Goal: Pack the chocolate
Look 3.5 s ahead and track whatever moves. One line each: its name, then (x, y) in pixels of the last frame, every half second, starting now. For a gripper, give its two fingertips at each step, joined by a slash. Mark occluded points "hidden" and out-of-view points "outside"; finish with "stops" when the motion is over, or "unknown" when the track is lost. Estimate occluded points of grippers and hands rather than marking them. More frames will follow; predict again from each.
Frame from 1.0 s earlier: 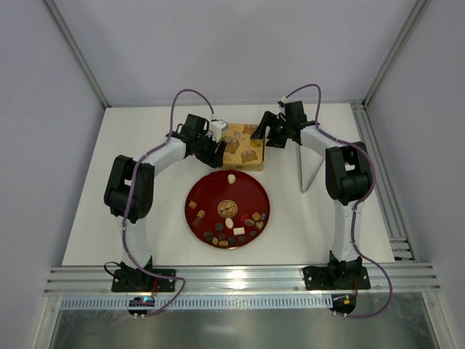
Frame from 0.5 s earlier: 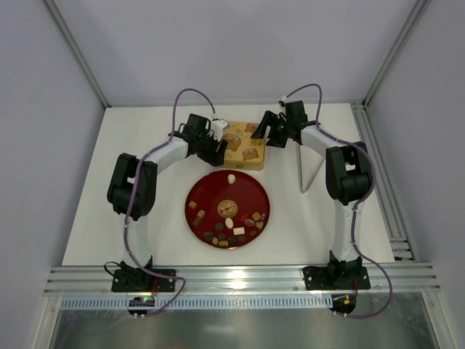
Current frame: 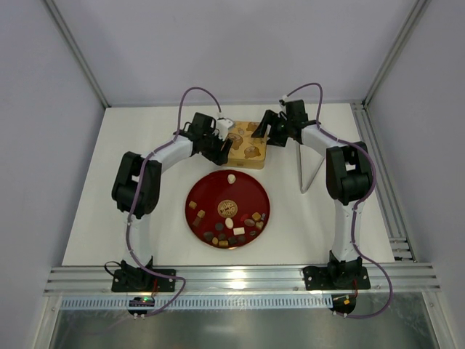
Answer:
robot's left gripper: (217, 155)/(227, 162) (217, 157)/(227, 163) (217, 157)/(228, 163) (208, 137)/(221, 139) (213, 140)/(225, 139) (213, 147)/(223, 145) (215, 153)/(225, 151) (200, 138)/(213, 135)
robot's right gripper: (252, 137)/(266, 143) (256, 143)/(266, 148) (257, 143)/(268, 149) (258, 142)/(270, 147) (258, 142)/(269, 147) (257, 140)/(268, 145) (254, 139)/(265, 144) (265, 121)/(282, 127)

